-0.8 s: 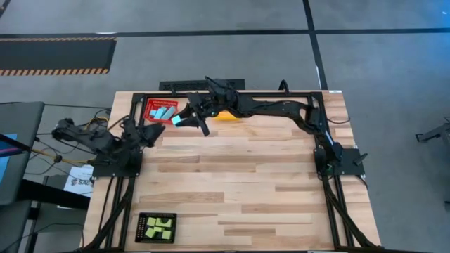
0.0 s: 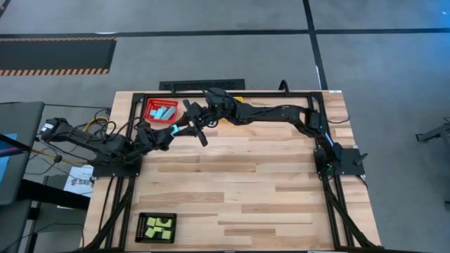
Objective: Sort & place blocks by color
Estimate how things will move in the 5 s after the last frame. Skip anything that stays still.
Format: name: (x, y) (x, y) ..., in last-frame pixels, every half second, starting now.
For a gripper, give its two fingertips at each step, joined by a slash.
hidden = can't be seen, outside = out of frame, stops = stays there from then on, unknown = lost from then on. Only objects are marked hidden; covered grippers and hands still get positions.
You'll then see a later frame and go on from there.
light blue block: (174, 129) (174, 131) (177, 130) hidden (166, 117) stops
robot's left gripper: (179, 131)/(175, 129) (179, 132)/(176, 131) (180, 129)/(179, 128) (162, 110)/(166, 111) (164, 107)/(168, 108) (165, 106)/(175, 108) (166, 108)/(175, 112) (178, 130)/(179, 138) (165, 138)/(165, 138) (169, 144)/(169, 144) (173, 148)/(173, 148)
robot's right gripper: (173, 135)/(171, 130) (173, 136)/(171, 130) (177, 133)/(175, 119) (201, 124)/(203, 113) (203, 132)/(206, 121) (206, 131)/(209, 119) (225, 120)/(228, 107) (248, 132)/(250, 123) (258, 135)/(258, 134) (262, 140)/(262, 140) (264, 141)/(264, 141)

